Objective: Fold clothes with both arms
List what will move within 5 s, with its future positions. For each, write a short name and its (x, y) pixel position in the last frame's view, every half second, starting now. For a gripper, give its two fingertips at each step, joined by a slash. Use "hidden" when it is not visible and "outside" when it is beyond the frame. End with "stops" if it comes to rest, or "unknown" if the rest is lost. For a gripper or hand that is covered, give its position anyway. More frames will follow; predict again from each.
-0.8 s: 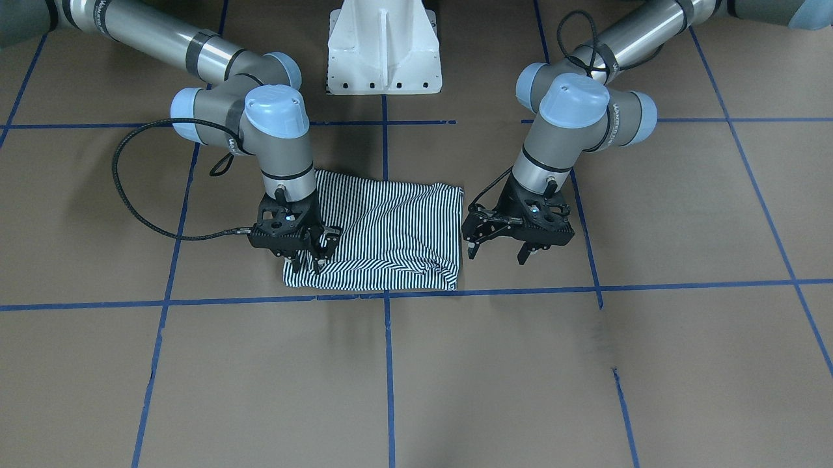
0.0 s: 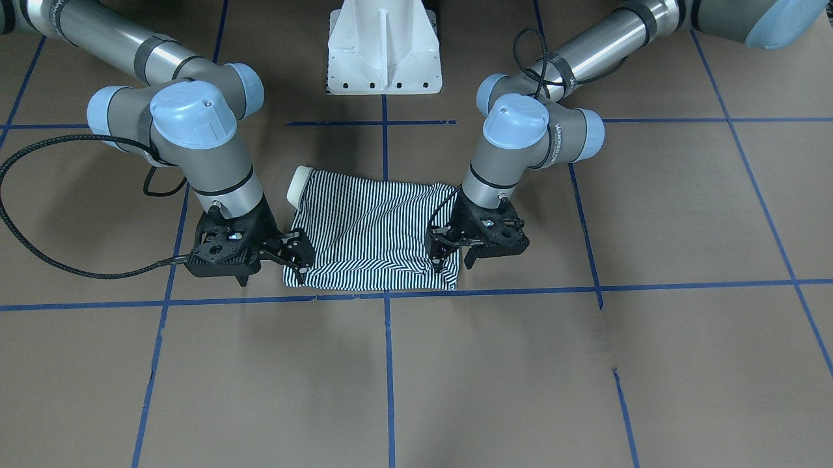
striped garment: (372, 233) (372, 233) (372, 233) (372, 233) (373, 233) (373, 234) (375, 236) (381, 243) stops
robot's left gripper: (471, 264)/(432, 268) (441, 270)/(432, 271) (431, 275)/(418, 276) (431, 275)/(415, 276) (425, 267)/(409, 269) (417, 266)/(414, 267) (446, 296)/(445, 296) (459, 303)/(442, 304) (485, 284)/(438, 280) (590, 241)/(538, 228) (811, 213)/(744, 197)
robot's right gripper: (302, 281)/(249, 283) (301, 281)/(248, 284) (300, 282)/(247, 284) (297, 283)/(244, 285) (295, 283)/(242, 285) (296, 283)/(243, 284) (298, 281)/(246, 283) (298, 281)/(247, 283) (292, 278)/(240, 280) (194, 248)/(133, 254) outside

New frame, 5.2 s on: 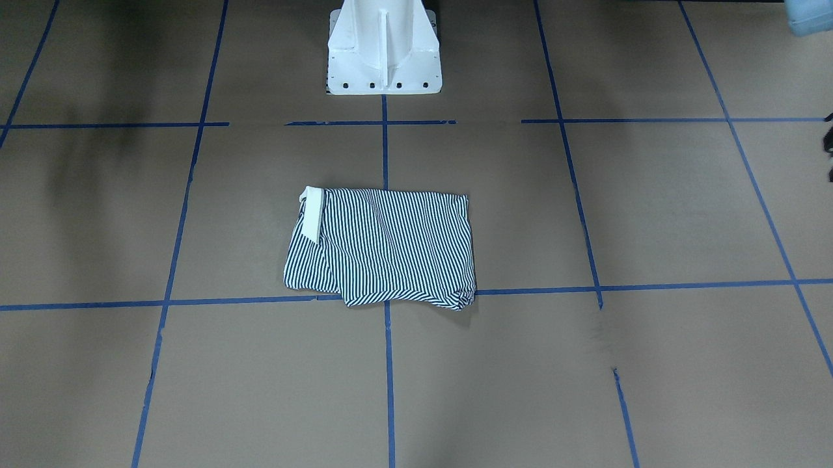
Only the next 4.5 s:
robot's left gripper: outside/(828, 183) outside outside outside outside outside stops

